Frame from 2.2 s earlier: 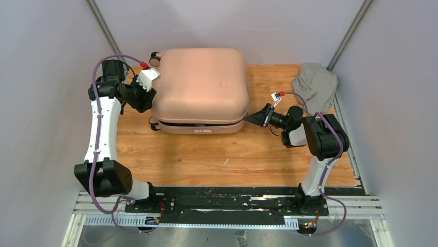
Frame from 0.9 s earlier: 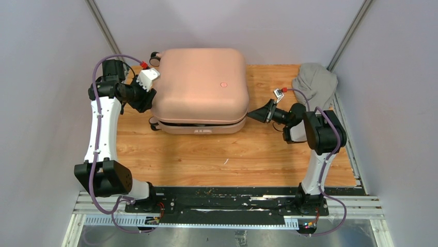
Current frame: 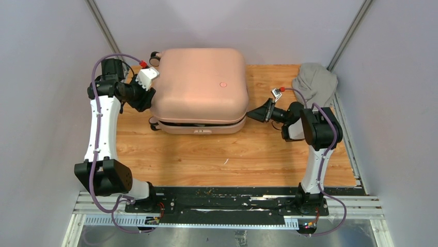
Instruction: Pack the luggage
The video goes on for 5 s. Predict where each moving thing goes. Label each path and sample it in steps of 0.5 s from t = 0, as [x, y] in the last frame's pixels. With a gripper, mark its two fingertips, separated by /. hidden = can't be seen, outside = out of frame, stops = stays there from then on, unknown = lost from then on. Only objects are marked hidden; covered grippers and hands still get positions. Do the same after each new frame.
pink hard-shell suitcase: [198, 91] [198, 91] [198, 91] [198, 91] [199, 91] [200, 91] [198, 91] [196, 91] [189, 91] stops
robot's left gripper: [143, 98]/[150, 105] [142, 97]/[149, 104] [142, 97]/[149, 104] [142, 98]/[150, 105] [143, 98]/[150, 105] [145, 102]/[152, 108] [142, 99]/[150, 105] [135, 97]/[144, 101] [124, 95]/[134, 99] stops
robot's right gripper: [246, 113]/[247, 115] [244, 117]/[245, 118] [245, 118]/[245, 118] [247, 118]/[247, 118] [247, 121]/[247, 121] [243, 133]/[243, 133] [251, 118]/[261, 116] [243, 119]/[250, 114] [227, 125]/[232, 118] [229, 125]/[231, 122] [230, 124]/[231, 122]

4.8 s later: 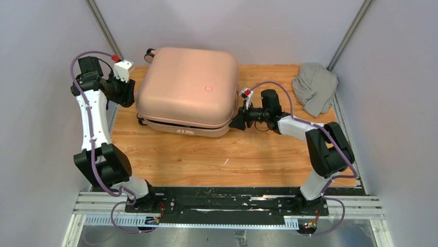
robot's right gripper: [229, 124]/[232, 120] [230, 123]/[230, 123] [232, 121]/[232, 121] [224, 130]/[224, 130] [238, 121]/[247, 114] [231, 124]/[237, 113] [232, 119]/[233, 116] [232, 119]/[232, 119] [232, 119]/[232, 119] [231, 126]/[231, 126] [228, 129]/[228, 129]

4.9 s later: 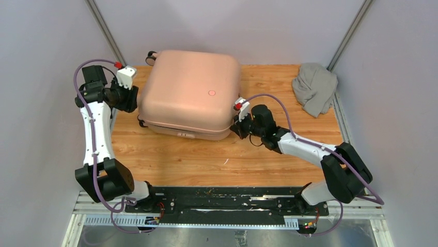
robot's left gripper: [128, 101]/[138, 105] [128, 102]/[140, 107] [177, 86]/[184, 111] [241, 113]/[230, 133] [242, 118]/[226, 132] [244, 110]/[228, 122] [243, 107]/[227, 119] [242, 102]/[229, 115] [230, 81]/[221, 97] [220, 102]/[211, 122] [217, 99]/[209, 120]
robot's right gripper: [229, 128]/[229, 128] [227, 137]/[230, 134] [244, 128]/[253, 124] [241, 132]/[249, 129] [236, 128]/[242, 124] [235, 124]/[237, 122] [237, 122]/[237, 122] [239, 121]/[239, 121] [232, 132]/[232, 132] [240, 120]/[247, 115] [236, 119]/[239, 115]

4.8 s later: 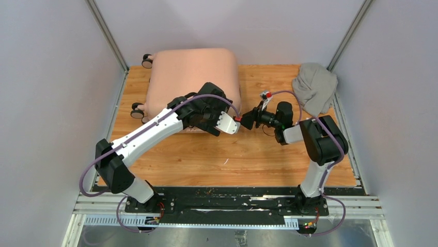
robot's left gripper: [216, 100]/[209, 121] [218, 100]/[209, 119] [229, 106]/[217, 123] [230, 102]/[221, 118] [222, 85]/[215, 105] [156, 99]/[155, 121] [128, 92]/[130, 112] [133, 100]/[134, 110] [130, 92]/[133, 102] [133, 94]/[137, 102] [139, 96]/[139, 96]
robot's right gripper: [237, 120]/[242, 115] [236, 118]/[237, 116] [236, 116]/[236, 116] [238, 117]/[238, 117] [232, 120]/[232, 120] [230, 127]/[230, 127] [231, 126]/[231, 126] [231, 126]/[231, 126] [232, 126]/[232, 126] [232, 131]/[232, 131] [223, 140]/[225, 137]

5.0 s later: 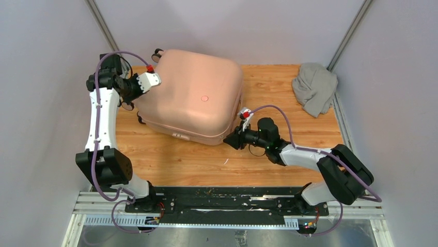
robot's left gripper: [138, 95]/[139, 97] [129, 88]/[134, 107] [135, 99]/[136, 108] [137, 106]/[140, 116] [137, 112]/[141, 120] [141, 103]/[141, 103] [134, 105]/[141, 122] [138, 110]/[141, 126] [136, 110]/[138, 119] [140, 110]/[142, 119] [140, 111]/[142, 120]
robot's right gripper: [223, 140]/[226, 137] [228, 141]/[236, 136] [239, 129]/[245, 128] [235, 103]/[239, 104] [249, 113]/[260, 112] [236, 128]/[243, 121] [230, 129]/[236, 121] [231, 133]/[238, 125] [235, 131]/[242, 124] [233, 125]/[238, 119] [235, 122]/[240, 117]

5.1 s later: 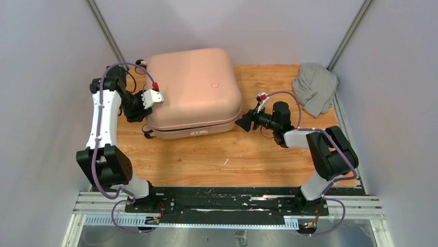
pink hard-shell suitcase: [192, 93] [192, 93] [192, 93] [192, 92] [192, 92] [193, 93] [191, 94] [185, 96] [182, 99] [186, 101] [186, 101]
robot's left gripper: [140, 111]/[142, 120] [140, 111]/[142, 120] [140, 111]/[143, 120] [141, 111]/[144, 120] [142, 112]/[145, 121] [141, 106]/[145, 115] [142, 111]/[146, 120] [144, 115]/[148, 124] [148, 131]/[152, 140] [164, 137]/[168, 144] [164, 137]/[168, 144]
robot's right gripper: [236, 121]/[242, 116] [235, 119]/[240, 113] [237, 117]/[238, 116] [237, 116]/[237, 116] [236, 117]/[236, 117] [232, 121]/[232, 121] [222, 125]/[222, 125] [208, 128]/[208, 128] [207, 133]/[209, 132] [225, 127]/[233, 119] [222, 128]/[229, 122]

